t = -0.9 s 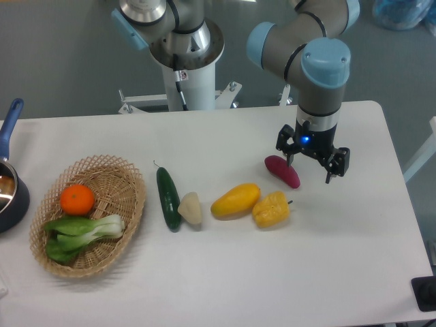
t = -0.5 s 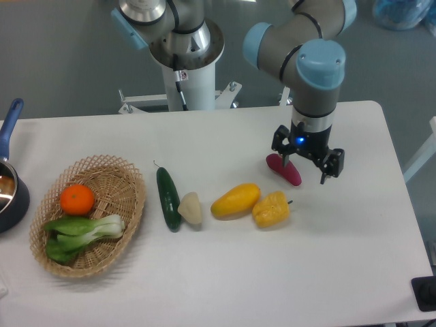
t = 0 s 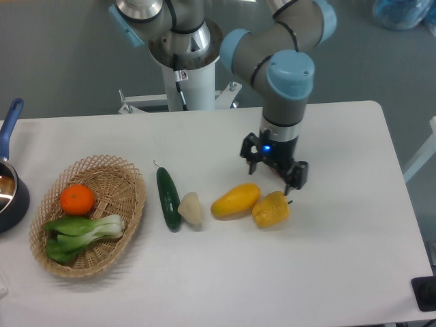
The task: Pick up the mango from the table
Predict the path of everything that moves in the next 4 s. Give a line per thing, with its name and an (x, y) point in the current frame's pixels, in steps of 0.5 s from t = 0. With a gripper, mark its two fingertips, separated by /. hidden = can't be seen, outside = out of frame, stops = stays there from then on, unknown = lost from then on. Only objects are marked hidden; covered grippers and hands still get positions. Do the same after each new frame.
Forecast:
yellow mango: (236, 200) (236, 200) (235, 200) (234, 200) (234, 200) (234, 198) (246, 194) (274, 186) (305, 177)
gripper: (285, 194)/(253, 174) (241, 198)/(213, 177) (239, 198)/(213, 176) (244, 204)/(217, 182) (245, 205)/(219, 184) (247, 206)/(221, 187) (247, 201)/(236, 193) (288, 175)/(275, 168) (320, 180)/(304, 173)

